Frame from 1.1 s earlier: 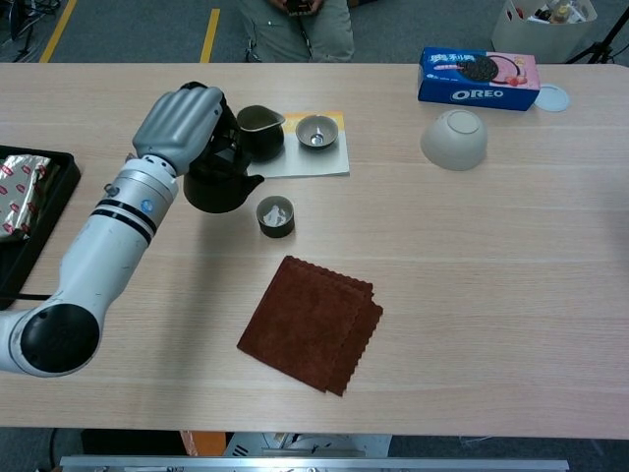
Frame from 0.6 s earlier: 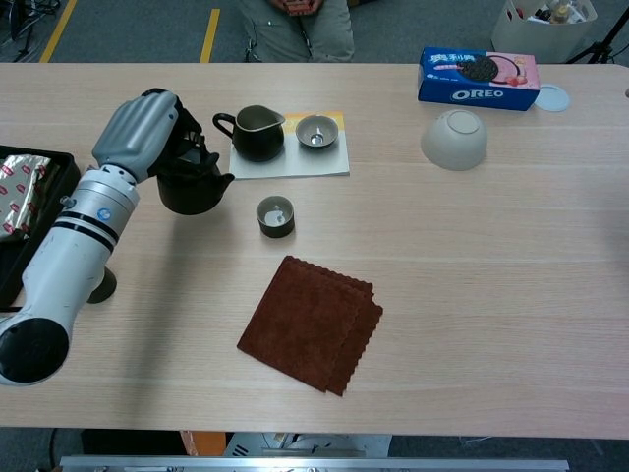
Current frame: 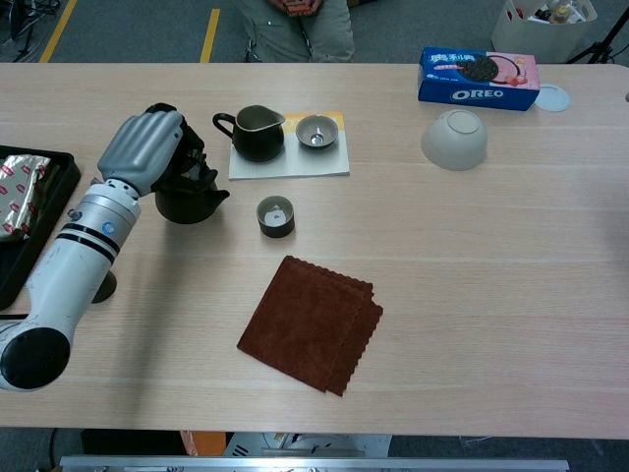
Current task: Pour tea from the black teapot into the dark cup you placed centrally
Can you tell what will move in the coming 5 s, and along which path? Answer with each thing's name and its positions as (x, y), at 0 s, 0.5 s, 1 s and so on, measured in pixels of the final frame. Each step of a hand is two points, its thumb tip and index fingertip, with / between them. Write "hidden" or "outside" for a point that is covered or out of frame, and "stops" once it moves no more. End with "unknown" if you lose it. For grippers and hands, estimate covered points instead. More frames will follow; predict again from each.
black teapot: (188, 189) (176, 187) (164, 187) (158, 186) stops
robot hand: (214, 173)/(202, 174) (201, 174)/(187, 176) (187, 172)/(175, 174) (171, 166)/(161, 169) (162, 165)/(152, 166) (167, 165)/(156, 163) (172, 157)/(165, 154) (153, 148)/(149, 116) (96, 152)/(93, 94) outside outside

